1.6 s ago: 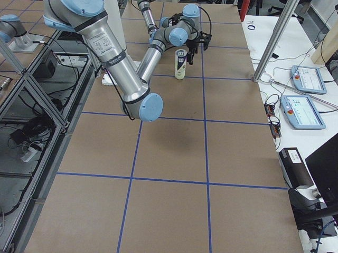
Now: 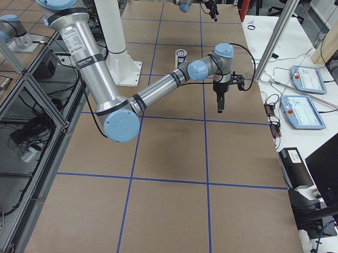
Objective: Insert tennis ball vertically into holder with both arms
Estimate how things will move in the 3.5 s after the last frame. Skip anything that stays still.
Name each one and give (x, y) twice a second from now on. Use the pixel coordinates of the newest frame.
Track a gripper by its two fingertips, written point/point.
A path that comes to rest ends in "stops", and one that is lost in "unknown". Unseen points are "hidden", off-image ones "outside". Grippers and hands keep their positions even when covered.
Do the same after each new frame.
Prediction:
robot's left gripper: (217, 16)/(216, 22) (203, 12)/(202, 17) (197, 7)/(197, 11) (193, 1)/(194, 5) stops
robot's right gripper: (218, 101)/(220, 112) (216, 124)/(218, 138) (212, 143)/(215, 159) (209, 148)/(211, 164) (207, 149)/(209, 166) (206, 147)/(209, 164) (205, 143)/(207, 160) (204, 142)/(207, 158)

